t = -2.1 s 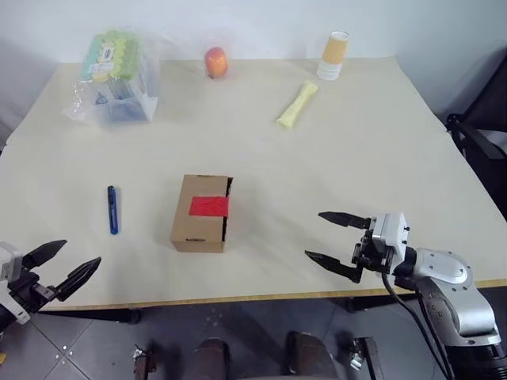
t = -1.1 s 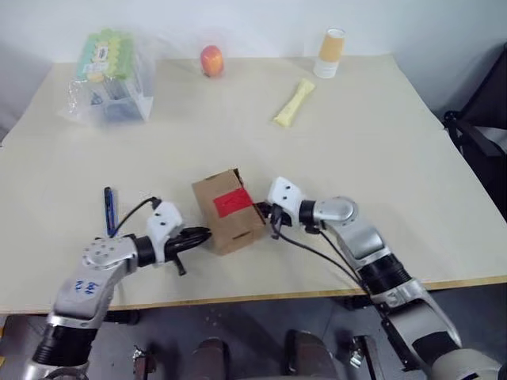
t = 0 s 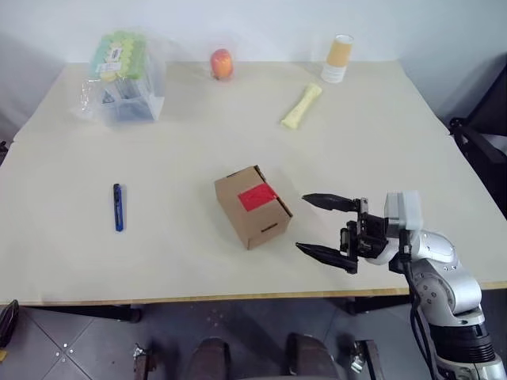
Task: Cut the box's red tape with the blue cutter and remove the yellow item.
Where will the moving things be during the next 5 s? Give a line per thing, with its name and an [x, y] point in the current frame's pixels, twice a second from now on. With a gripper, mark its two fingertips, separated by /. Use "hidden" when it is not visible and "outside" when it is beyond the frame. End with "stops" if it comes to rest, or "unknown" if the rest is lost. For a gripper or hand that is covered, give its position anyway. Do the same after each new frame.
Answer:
blue cutter: [119, 207] [120, 207] [121, 207] [130, 214] [188, 240] [245, 267] [261, 270] [266, 268] [269, 266] [267, 266] [262, 266]
left gripper: [15, 300]/[17, 303] [58, 271]/[62, 273] [98, 233]/[102, 235] [129, 217]/[134, 218] [182, 240]/[185, 244] [236, 262]/[235, 270] [250, 265]/[250, 273] [254, 263]/[253, 271] [257, 261]/[256, 269] [256, 261]/[255, 269] [253, 261]/[252, 270]
right gripper: [302, 197]/[295, 244] [301, 193]/[293, 242] [301, 190]/[291, 238] [301, 194]/[290, 238] [299, 223]/[293, 250] [298, 252]/[296, 262] [292, 256]/[292, 261] [292, 259]/[292, 263] [289, 262]/[289, 266] [280, 265]/[280, 270] [277, 264]/[277, 270]

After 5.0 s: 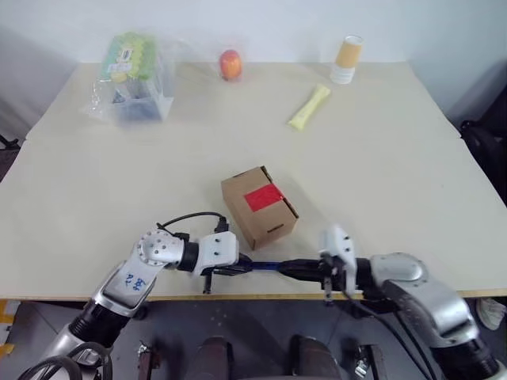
blue cutter: [262, 266] [255, 257] [266, 249] [268, 249] [268, 250] [269, 251] [269, 255] [287, 236] [317, 183] [299, 157] [295, 161]
left gripper: [253, 261]/[252, 270] [245, 252]/[244, 260] [257, 245]/[255, 254] [258, 244]/[257, 254] [258, 245]/[257, 254] [259, 246]/[258, 255] [258, 246]/[258, 261] [240, 227]/[241, 245] [216, 191]/[216, 194] [251, 190]/[251, 193] [252, 191]/[252, 194]
right gripper: [277, 264]/[277, 270] [294, 249]/[290, 261] [268, 248]/[264, 257] [269, 247]/[268, 252] [274, 248]/[273, 251] [273, 250]/[272, 253] [272, 253]/[271, 256] [294, 232]/[293, 236] [327, 178]/[326, 183] [303, 152]/[303, 156] [297, 156]/[297, 160]

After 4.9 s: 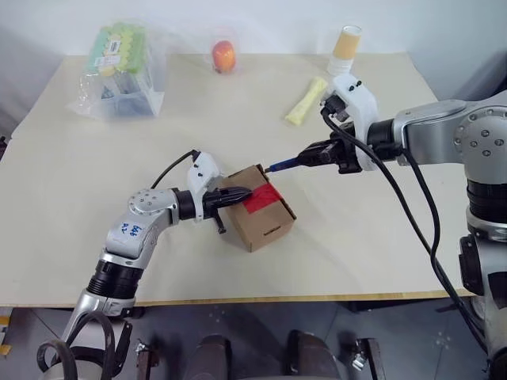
blue cutter: [295, 162] [294, 162] [292, 170] [291, 172] [292, 176] [296, 182] [298, 192] [300, 199] [301, 203] [297, 213] [295, 206]
left gripper: [252, 190]/[252, 194] [253, 192]/[253, 195] [254, 193]/[254, 196] [257, 193]/[257, 196] stops
right gripper: [297, 158]/[297, 161] [295, 158]/[295, 162] [293, 165]/[293, 169] [292, 168]/[292, 172] [294, 173]/[294, 177] [299, 183]/[299, 187] [305, 201]/[305, 205] [308, 213]/[308, 217] [310, 220]/[309, 224] [308, 231]/[307, 235] [307, 225]/[306, 229]

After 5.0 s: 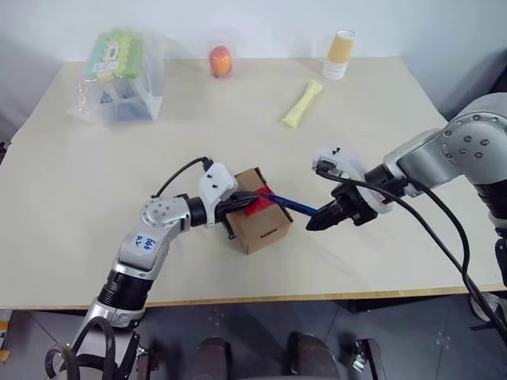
cardboard box with red tape: [254, 210] [252, 209] [260, 205] [264, 203] stops
blue cutter: [295, 206] [302, 174] [301, 174] [298, 158] [281, 184] [274, 187] [280, 173] [280, 174] [280, 173] [285, 171] [296, 167]
left gripper: [258, 195]/[258, 198] [215, 197]/[215, 200] [248, 225]/[248, 229] [236, 167]/[241, 182] [278, 153]/[272, 197] [277, 169]/[272, 191] [268, 168]/[266, 179] [267, 169]/[265, 180] [267, 166]/[267, 186] [257, 156]/[261, 181] [242, 177]/[242, 181]
right gripper: [307, 225]/[306, 229] [307, 195]/[306, 198] [309, 194]/[309, 197] [305, 184]/[303, 188] [291, 209]/[289, 213] [282, 212]/[280, 216] [285, 204]/[283, 208] [273, 175]/[273, 180] [277, 173]/[277, 178] [286, 169]/[286, 174] [301, 164]/[300, 169]

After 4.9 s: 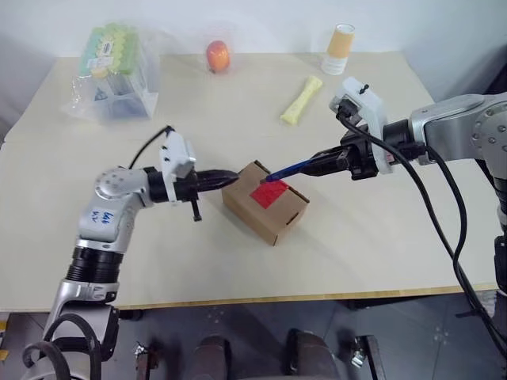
blue cutter: [295, 169] [299, 159] [299, 162] [296, 161] [296, 162] [295, 162] [299, 168] [305, 173] [315, 180] [337, 155] [384, 161]
left gripper: [238, 174]/[238, 177] [254, 190]/[254, 193] [257, 191]/[257, 194] [259, 193]/[259, 196] [260, 194]/[260, 197] [261, 195]/[261, 198] [261, 193]/[261, 197] [262, 192]/[262, 195] [263, 192]/[263, 195] [260, 184]/[260, 187] [192, 205]/[192, 208]
right gripper: [299, 166]/[299, 171] [305, 156]/[304, 161] [306, 159]/[305, 164] [303, 159]/[303, 164] [302, 160]/[302, 164] [301, 161]/[300, 165] [305, 166]/[304, 170] [312, 170]/[311, 174] [323, 175]/[322, 180] [353, 150]/[352, 156] [392, 164]/[389, 169]

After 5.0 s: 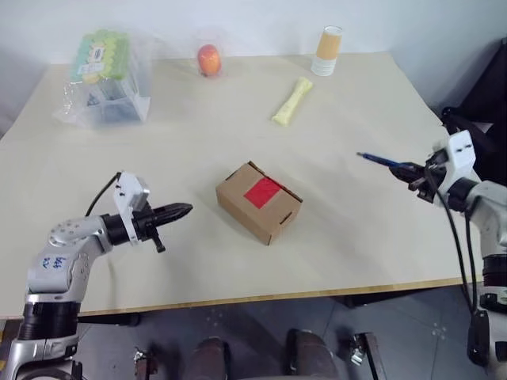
cardboard box with red tape: [259, 203] [255, 203] [256, 207] [252, 214] [247, 222] [243, 228] [239, 234] [240, 235] [241, 235] [244, 236] [246, 236]
blue cutter: [384, 161] [380, 180] [382, 182] [386, 184] [388, 184] [387, 184] [387, 184] [389, 186] stops
left gripper: [192, 205]/[192, 208] [212, 222]/[212, 225] [224, 213]/[224, 216] [224, 225]/[224, 229] [224, 233]/[224, 237] [233, 225]/[233, 229] [242, 217]/[242, 220] [239, 219]/[239, 223] [236, 224]/[236, 228] stops
right gripper: [392, 164]/[389, 169] [381, 177]/[357, 202] [311, 211]/[305, 222] [279, 229]/[279, 234] [275, 227]/[272, 233] [275, 214]/[264, 225] [274, 201]/[256, 217] [276, 201]/[257, 218] [281, 204]/[261, 219] [295, 209]/[275, 217] [298, 208]/[280, 223]

